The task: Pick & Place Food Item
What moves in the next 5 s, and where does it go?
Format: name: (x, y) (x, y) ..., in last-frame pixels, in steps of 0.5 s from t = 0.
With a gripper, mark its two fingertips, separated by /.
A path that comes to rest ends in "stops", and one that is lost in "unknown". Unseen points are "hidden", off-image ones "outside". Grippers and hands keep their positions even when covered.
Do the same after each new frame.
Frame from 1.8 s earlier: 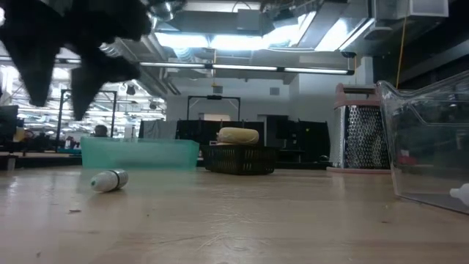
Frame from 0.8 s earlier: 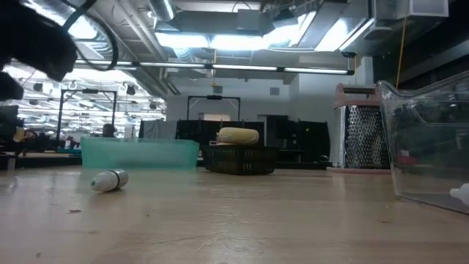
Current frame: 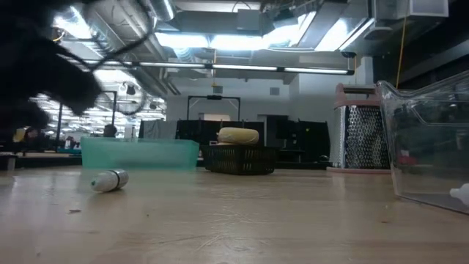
white marker with green tip: (110, 180) (110, 180) (110, 180) (110, 180) (110, 180) (110, 180) (110, 180) (110, 180) (110, 180) (86, 179) (94, 180)
robot's left gripper: outside (221, 77)/(223, 70) outside outside outside outside (233, 56)/(210, 50) (165, 142)/(130, 135) (149, 149)/(111, 142) (101, 192)/(63, 187) (94, 193)/(82, 192)

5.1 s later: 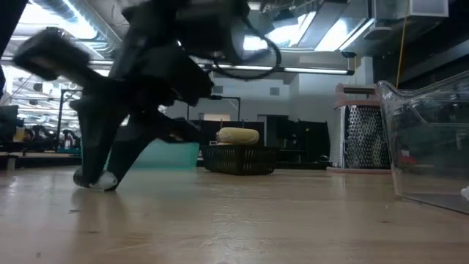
white marker with green tip: (95, 179) hidden hidden hidden (464, 193) stops
robot's left gripper: (96, 190)/(85, 187) (294, 35)/(292, 27) outside outside outside outside outside (183, 38)/(176, 4) (101, 42)/outside (30, 87)/outside outside

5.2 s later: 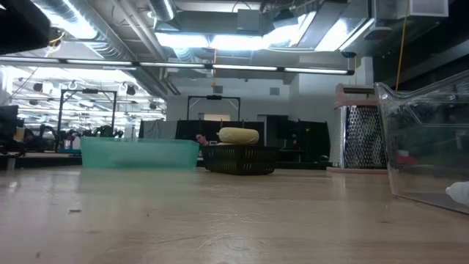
robot's left gripper: outside outside outside outside outside (245, 108)/(249, 99) outside (463, 12)/outside outside outside outside

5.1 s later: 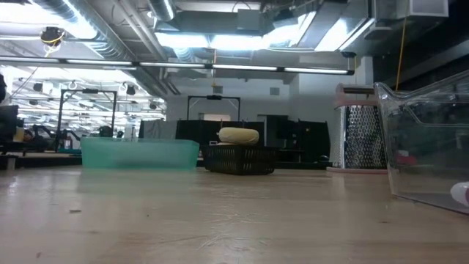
robot's left gripper: outside outside outside outside outside outside (129, 75)/(124, 66) (130, 104)/(125, 99) (129, 107)/(124, 103) stops
robot's right gripper: outside outside outside outside outside outside outside/(450, 11) outside/(458, 54) outside/(458, 60) stops

